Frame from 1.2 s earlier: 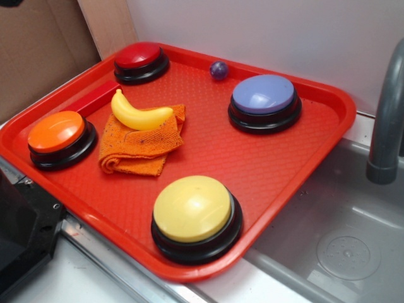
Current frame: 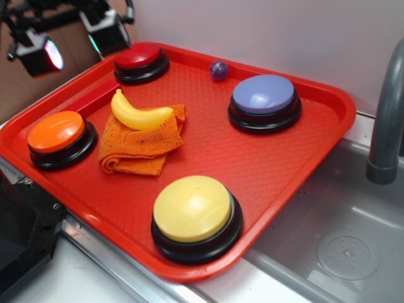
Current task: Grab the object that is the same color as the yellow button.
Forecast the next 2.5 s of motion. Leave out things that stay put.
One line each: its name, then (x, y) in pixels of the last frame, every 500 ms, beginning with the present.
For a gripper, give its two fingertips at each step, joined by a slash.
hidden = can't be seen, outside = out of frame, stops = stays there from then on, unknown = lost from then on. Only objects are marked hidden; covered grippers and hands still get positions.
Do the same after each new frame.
yellow toy banana: (138, 116) (141, 115) (143, 114) (143, 110) (133, 61) (118, 11)
robot's right gripper: (67, 82)/(120, 68) (122, 129)/(168, 111) (138, 139)/(177, 124) (137, 134)/(168, 125) (131, 84)/(163, 80) (128, 23)/(156, 22)

